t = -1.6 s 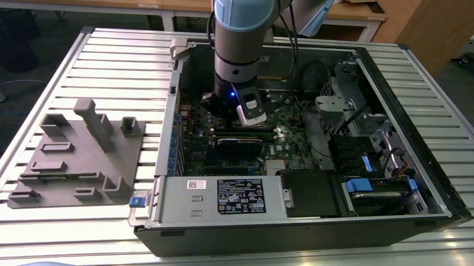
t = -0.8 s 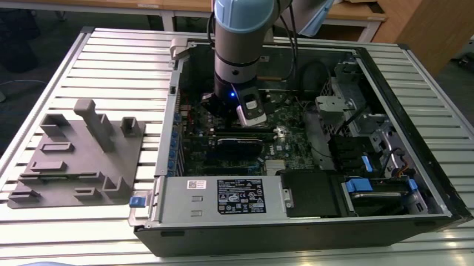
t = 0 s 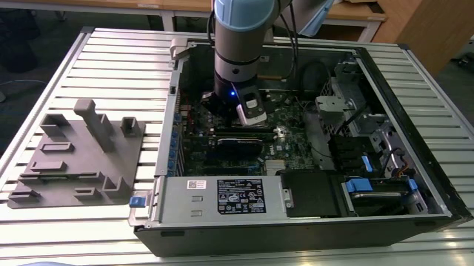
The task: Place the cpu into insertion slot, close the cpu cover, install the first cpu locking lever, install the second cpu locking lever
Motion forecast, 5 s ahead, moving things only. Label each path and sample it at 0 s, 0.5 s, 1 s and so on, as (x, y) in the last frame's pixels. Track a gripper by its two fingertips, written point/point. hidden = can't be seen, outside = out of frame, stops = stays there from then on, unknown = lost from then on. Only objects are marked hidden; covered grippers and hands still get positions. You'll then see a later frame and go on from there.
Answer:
gripper: (229, 124)/(229, 124) (229, 123)/(229, 123) (229, 120)/(229, 120) (230, 117)/(229, 117) (230, 117)/(230, 117) (230, 117)/(230, 117) (231, 116)/(230, 116) (233, 115)/(232, 115) (235, 114)/(234, 114) (237, 113)/(236, 113) (239, 112)/(239, 112)

